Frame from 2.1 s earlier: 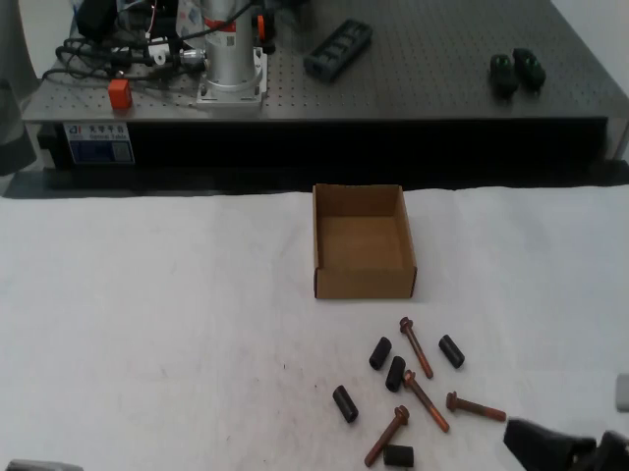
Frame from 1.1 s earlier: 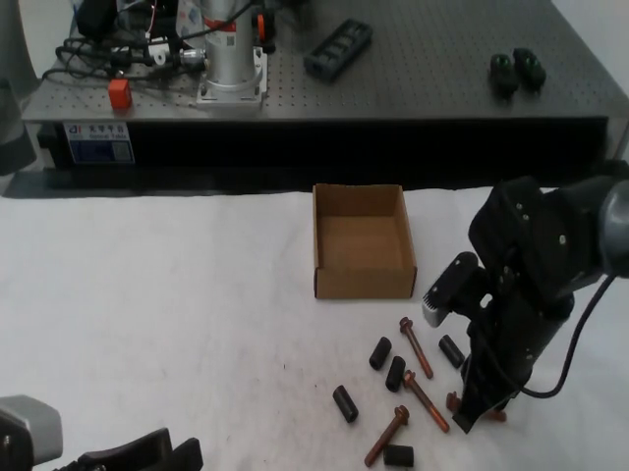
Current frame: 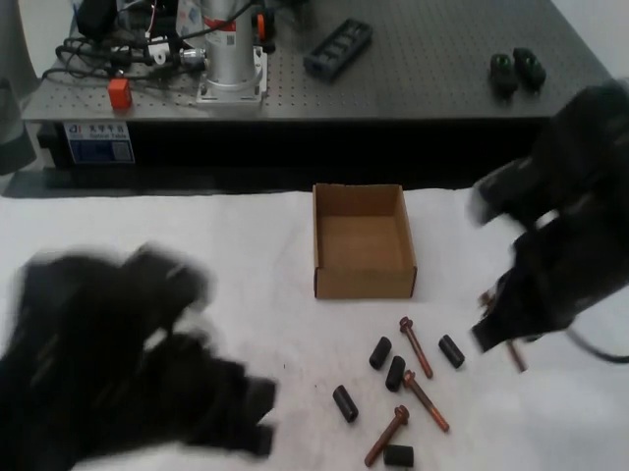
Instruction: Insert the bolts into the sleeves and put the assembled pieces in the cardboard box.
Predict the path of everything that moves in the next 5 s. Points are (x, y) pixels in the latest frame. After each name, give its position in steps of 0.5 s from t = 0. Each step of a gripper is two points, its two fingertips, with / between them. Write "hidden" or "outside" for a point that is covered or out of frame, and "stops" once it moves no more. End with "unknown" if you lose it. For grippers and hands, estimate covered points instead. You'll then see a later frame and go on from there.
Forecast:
copper-colored bolt: (502, 331) (609, 314) (582, 300) (554, 286) (514, 249) (445, 185) (424, 198) (424, 194) (422, 206) (385, 196) (359, 196)
black sleeve: (380, 353) (380, 353) (379, 338) (377, 322) (382, 313) (397, 300) (394, 272) (400, 275) (404, 274) (378, 219) (361, 180)
left gripper: (265, 394)/(261, 442) (340, 314)/(360, 322) (350, 314)/(368, 320) (360, 315)/(376, 318) (376, 316)/(389, 320) (397, 301)/(408, 315) (397, 275)/(407, 289) (402, 276)/(411, 290) (405, 274)/(415, 288) (376, 220)/(389, 229) (355, 181)/(370, 186)
right gripper: (497, 330)/(508, 321) (598, 319)/(608, 301) (571, 300)/(581, 285) (544, 280)/(554, 270) (505, 239)/(515, 231) (438, 172)/(448, 163) (416, 183)/(425, 174) (417, 180)/(425, 172) (414, 192)/(423, 184) (449, 210)/(454, 212) (507, 273)/(510, 278)

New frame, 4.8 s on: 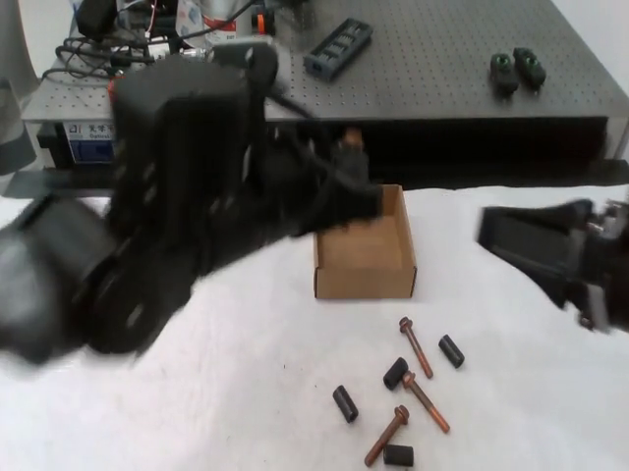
copper-colored bolt: (349, 182) (375, 217) (388, 235) (391, 243) (394, 248) (394, 248) hidden hidden hidden (394, 248) (394, 248)
black sleeve: (351, 165) (377, 203) (389, 224) (392, 235) (394, 243) (394, 243) hidden hidden hidden (394, 243) (394, 243)
black sleeve: (451, 351) (451, 351) (451, 351) (451, 351) (451, 351) (475, 338) (547, 372) (579, 386) (569, 387) (476, 392) (427, 345)
copper-colored bolt: (387, 436) (387, 436) (387, 436) (387, 436) (387, 436) (387, 436) (387, 436) (387, 436) (391, 406) (404, 265) (414, 230)
left gripper: (346, 166)/(361, 172) (370, 204)/(385, 208) (360, 210)/(379, 213) (327, 195)/(351, 196) (287, 195)/(318, 198) (332, 302)/(357, 305) (379, 395)/(401, 406) (382, 427)/(395, 437) (387, 402)/(399, 410) (403, 240)/(413, 249) (413, 199)/(423, 208)
right gripper: (486, 224)/(486, 235) (538, 347)/(546, 343) (529, 386)/(542, 376) (479, 369)/(496, 360) (443, 359)/(461, 352) (468, 344)/(483, 338) (537, 384)/(551, 374) (570, 405)/(583, 389) (560, 403)/(573, 389) (468, 404)/(478, 392) (418, 358)/(427, 347)

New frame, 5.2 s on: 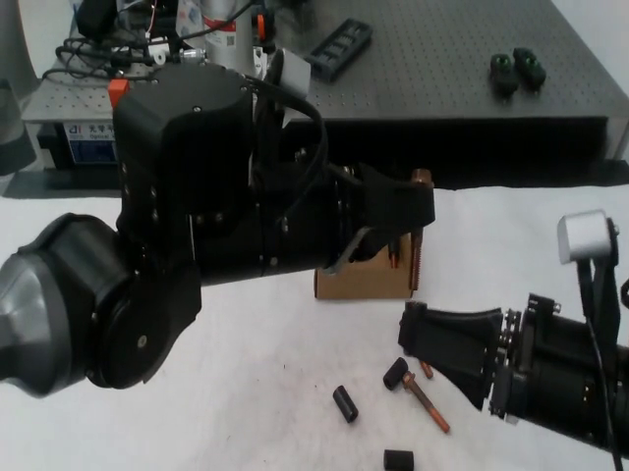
black sleeve: (413, 322) (414, 313) (415, 304) (418, 270) (401, 221) (384, 209) (372, 245) (367, 243) (367, 243) (367, 243) hidden
copper-colored bolt: (418, 229) (420, 234) (422, 238) (421, 236) (404, 214) (386, 217) (374, 250) (370, 247) (370, 247) (370, 247) hidden
copper-colored bolt: (416, 346) (416, 346) (416, 346) (416, 346) (416, 346) (416, 346) (416, 346) (416, 346) (416, 346) (426, 353) (542, 370)
left gripper: (417, 197)/(427, 207) (419, 203)/(429, 213) (422, 209)/(431, 219) (416, 217)/(425, 227) (363, 266)/(370, 283) (329, 301)/(333, 322) (326, 307)/(330, 328) (325, 307)/(329, 328) (324, 307)/(328, 329) (298, 358)/(317, 375) (371, 368)/(395, 379)
right gripper: (404, 335)/(413, 324) (404, 326)/(413, 315) (405, 317)/(414, 307) (408, 282)/(417, 273) (393, 228)/(405, 221) (377, 213)/(391, 208) (380, 262)/(398, 258) (411, 293)/(435, 290) (407, 355)/(425, 347) (420, 355)/(432, 348) (530, 357)/(543, 348)

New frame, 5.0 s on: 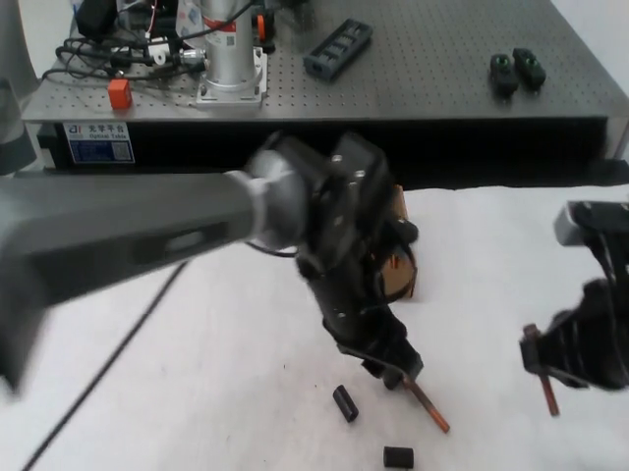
copper-colored bolt: (542, 370) (556, 392) (556, 392) (549, 376) (507, 300) (449, 220) (435, 210) (416, 258) (391, 258) (367, 243) (357, 244)
black sleeve: (396, 374) (396, 374) (395, 372) (390, 363) (392, 337) (413, 288) (422, 275) (415, 261) (392, 248) (367, 236) (357, 239)
copper-colored bolt: (426, 400) (426, 400) (427, 400) (430, 397) (430, 397) (430, 397) (430, 397) (430, 397) (430, 397) (430, 397) (442, 398)
left gripper: (371, 368)/(395, 379) (379, 367)/(402, 379) (384, 369)/(403, 380) (380, 367)/(395, 372) (386, 342)/(400, 346) (412, 288)/(423, 300) (421, 274)/(431, 287) (416, 258)/(426, 271) (390, 247)/(403, 256) (360, 238)/(375, 242) (333, 218)/(354, 221)
right gripper: (530, 357)/(543, 348) (544, 382)/(557, 372) (544, 382)/(557, 372) (538, 366)/(550, 357) (499, 288)/(509, 280) (443, 204)/(452, 196) (429, 197)/(438, 189) (428, 213)/(428, 224) (455, 295)/(469, 293) (489, 393)/(523, 368) (480, 407)/(509, 385)

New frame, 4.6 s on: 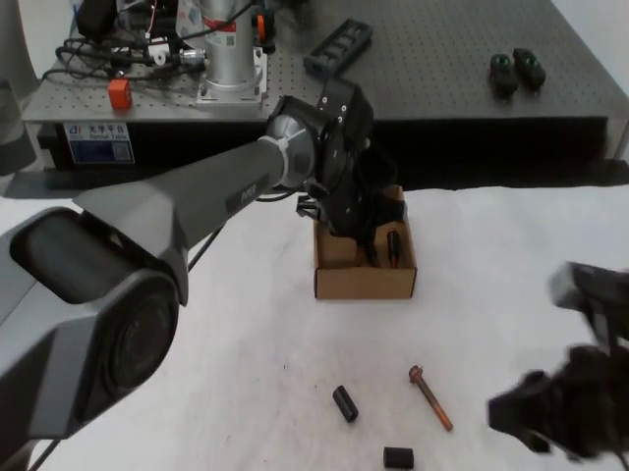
copper-colored bolt: (362, 240) (356, 245) (350, 249) hidden hidden hidden hidden hidden hidden hidden (351, 250)
black sleeve: (362, 234) (355, 241) (349, 248) hidden hidden hidden hidden hidden hidden hidden hidden
copper-colored bolt: (430, 397) (445, 398) (460, 399) (499, 414) (543, 433) (588, 452) (526, 336) (464, 219) (423, 157) (415, 176) (411, 173)
black sleeve: (398, 457) (398, 457) (398, 457) (397, 457) (397, 457) (396, 457) (399, 367) (403, 276) (403, 228) (396, 244) (394, 259)
left gripper: (354, 236)/(370, 239) (328, 213)/(350, 217) (302, 189)/(330, 194) (325, 260)/(346, 268) (359, 355)/(370, 367) (394, 449)/(394, 466) (399, 366)/(403, 382) (403, 283)/(412, 299) (404, 239)/(414, 254) (398, 254)/(409, 268) (395, 267)/(406, 282)
right gripper: (495, 413)/(534, 383) (476, 405)/(503, 386) (457, 397)/(473, 389) (488, 412)/(502, 404) (531, 433)/(545, 421) (575, 454)/(589, 439) (515, 329)/(527, 317) (456, 204)/(466, 195) (415, 137)/(425, 130) (403, 158)/(414, 150) (397, 155)/(406, 156)

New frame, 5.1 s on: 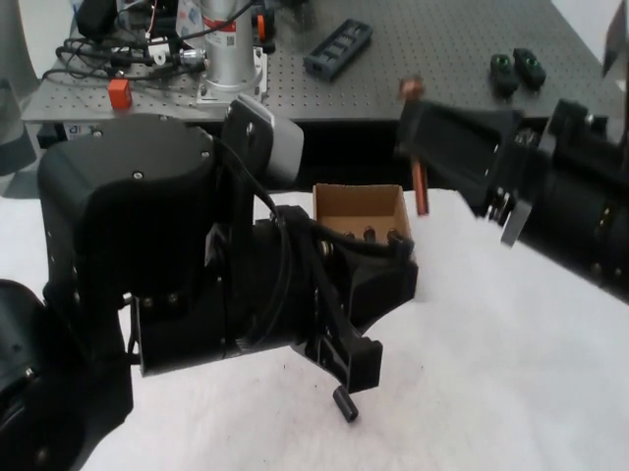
copper-colored bolt: (351, 250) hidden hidden hidden hidden (352, 251) (352, 251) (352, 251) (360, 249) (366, 248) hidden
black sleeve: hidden hidden hidden hidden hidden (351, 249) (351, 249) (351, 249) (359, 246) (365, 244) hidden
copper-colored bolt: (417, 145) (427, 112) (420, 125) (413, 131) (405, 177) (387, 187) (366, 172) (358, 201) (348, 238) (335, 254) hidden
black sleeve: (398, 260) (412, 214) (417, 219) (411, 194) (407, 184) (389, 169) (366, 161) (358, 192) (348, 233) (333, 253) hidden
left gripper: (398, 270)/(409, 284) (414, 225)/(425, 238) (419, 231)/(429, 244) (416, 203)/(426, 216) (414, 191)/(424, 203) (389, 173)/(402, 182) (360, 162)/(374, 167) (351, 193)/(366, 196) (340, 233)/(353, 243) (275, 175)/(298, 183) (206, 187)/(235, 196)
right gripper: (403, 124)/(409, 138) (414, 91)/(424, 99) (405, 101)/(411, 119) (402, 111)/(405, 129) (402, 115)/(400, 142) (493, 177)/(495, 195) (535, 246)/(536, 262) (524, 281)/(522, 299) (517, 367)/(538, 347) (438, 403)/(468, 384) (369, 401)/(391, 396)

